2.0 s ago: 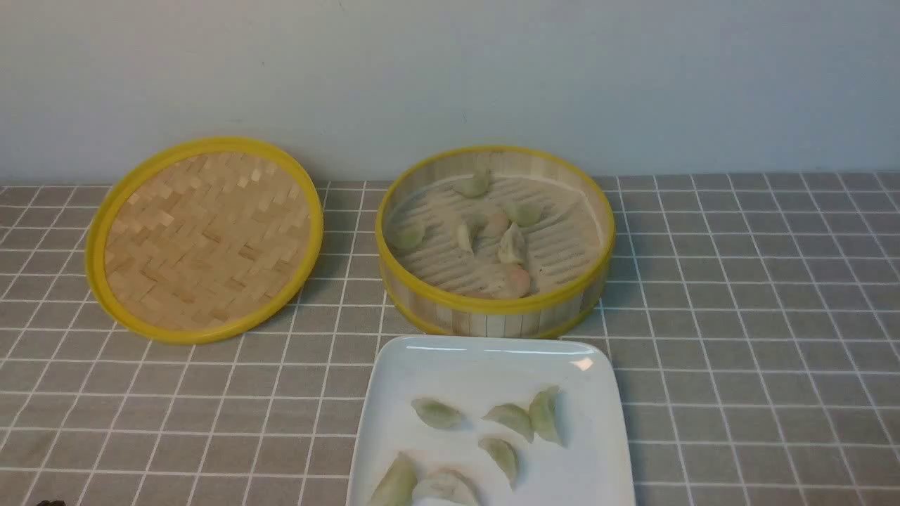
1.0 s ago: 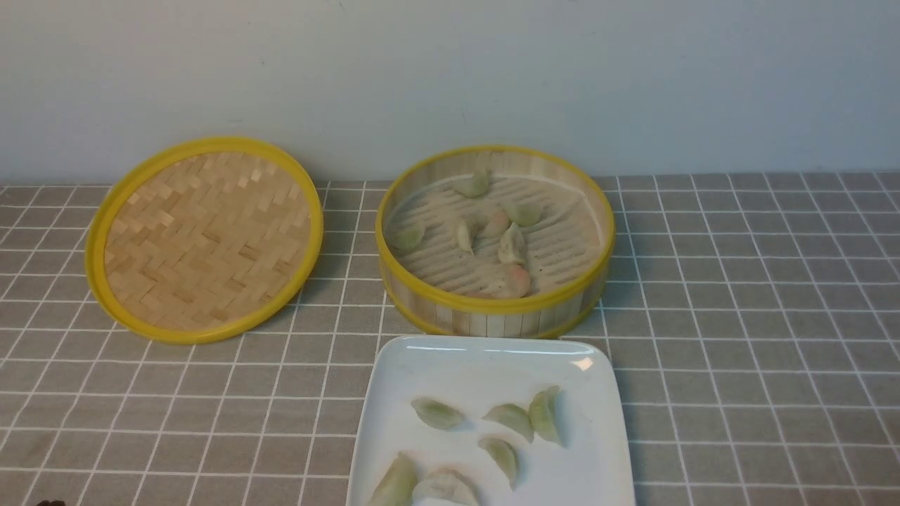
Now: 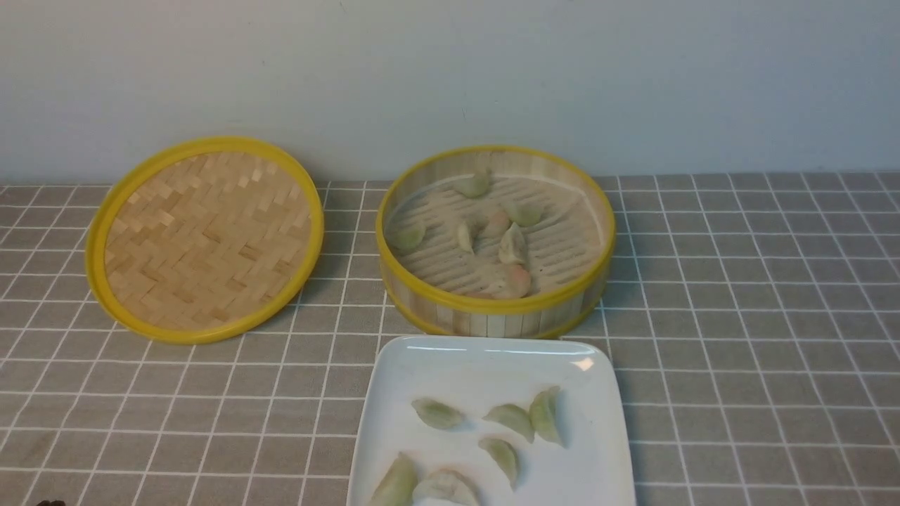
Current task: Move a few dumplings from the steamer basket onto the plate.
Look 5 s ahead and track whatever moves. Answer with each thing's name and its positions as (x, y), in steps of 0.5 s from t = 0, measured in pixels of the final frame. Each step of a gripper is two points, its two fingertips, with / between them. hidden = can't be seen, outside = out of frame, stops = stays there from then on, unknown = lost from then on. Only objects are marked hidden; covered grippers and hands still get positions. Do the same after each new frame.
pink dumpling: (516, 280) (516, 280) (516, 280) (516, 280) (519, 280) (507, 261) (490, 256) (509, 321) (526, 374) (534, 382) (537, 385)
robot's right gripper: outside outside (830, 189)/(831, 189) (619, 201)/(625, 199) (522, 261)/(558, 244) (512, 287)/(529, 280) (485, 232)/(504, 227) (500, 371)/(524, 362) (491, 235)/(544, 218) (493, 263)/(535, 250) (500, 203)/(523, 197)

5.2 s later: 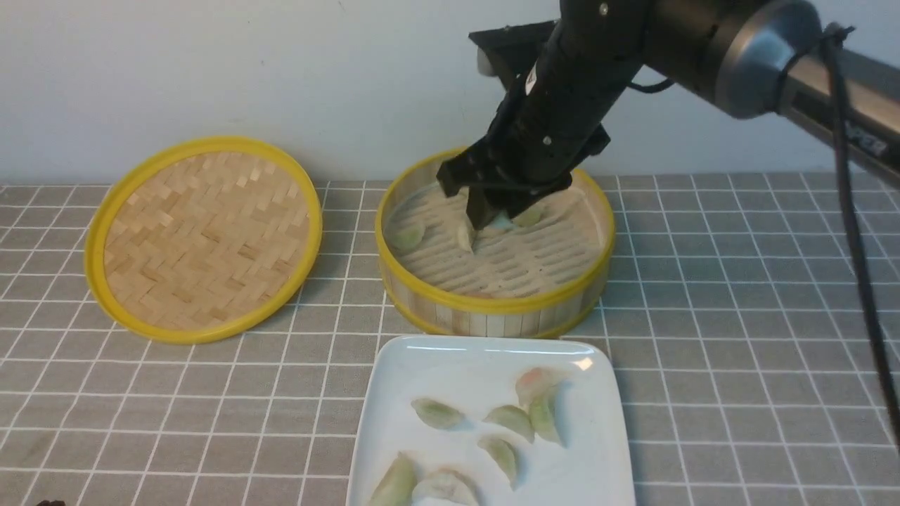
pale whitish dumpling: (498, 218) (494, 341) (491, 440) stops
robot's right gripper: (478, 214)/(503, 207) (457, 441)/(488, 421) (449, 379)/(483, 357) (881, 129)/(881, 129) outside outside outside outside outside stops

